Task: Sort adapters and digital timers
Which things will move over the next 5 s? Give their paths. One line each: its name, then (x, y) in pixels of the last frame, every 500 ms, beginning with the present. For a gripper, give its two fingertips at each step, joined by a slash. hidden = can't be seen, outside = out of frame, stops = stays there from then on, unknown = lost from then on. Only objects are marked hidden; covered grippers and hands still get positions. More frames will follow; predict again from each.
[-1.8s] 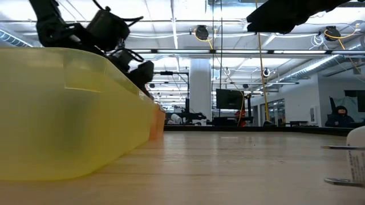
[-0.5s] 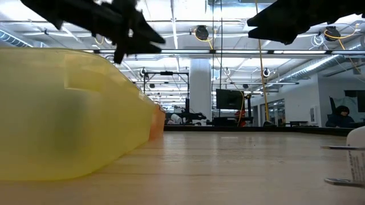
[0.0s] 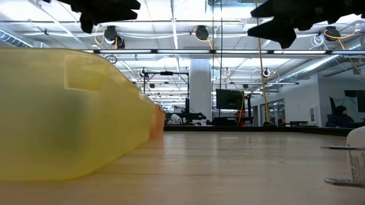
white plug adapter: (359, 159) (359, 159) (359, 159) (359, 159) (356, 159) (346, 163) (292, 102) (245, 54) (230, 47) (228, 12) (228, 10)
robot's left gripper: (138, 17)/(140, 9) (134, 19)/(137, 12) (132, 27)/(135, 21) (134, 31)/(138, 25) (133, 33)/(137, 26) (134, 36)/(137, 28) (140, 43)/(144, 38) (144, 46)/(149, 43) (168, 66)/(176, 59) (206, 31)/(210, 13) (226, 11)/outside
robot's right gripper: (250, 15)/(249, 31) outside outside/(240, 10) (361, 21)/(291, 60) outside/(302, 112) outside/(341, 127) (279, 105)/(265, 103) (253, 56)/(250, 53) (233, 55)/(232, 54) (231, 16)/(228, 20) (231, 14)/(228, 19)

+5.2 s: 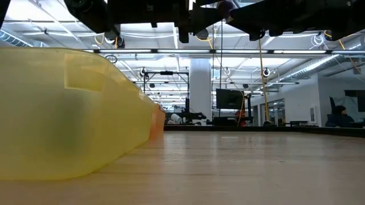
white plug adapter: (228, 10) (229, 9) (201, 9) (158, 66) hidden hidden hidden hidden hidden hidden hidden
robot's left gripper: (230, 13)/outside (234, 12)/(237, 3) (211, 8)/(215, 0) (159, 61)/(163, 58) (144, 101)/(147, 99) (140, 107)/(147, 100) (129, 61)/(116, 35) (104, 52)/(83, 32) (94, 54)/(74, 35) (96, 55)/(79, 38) (93, 57)/(73, 41)
robot's right gripper: (231, 15)/(228, 19) (231, 17)/(228, 21) (238, 28)/(231, 39) (245, 26)/(238, 37) (246, 27)/(239, 38) (246, 27)/(239, 38) (256, 20)/(248, 32) (275, 14)/(265, 27) (276, 14)/(266, 27) (277, 16)/(267, 29) (283, 29)/(272, 40)

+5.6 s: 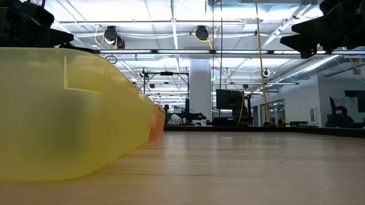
robot's right gripper: (291, 28)/(281, 39) (292, 31)/(284, 42) (285, 46)/(280, 53) (285, 59)/(279, 67) stops

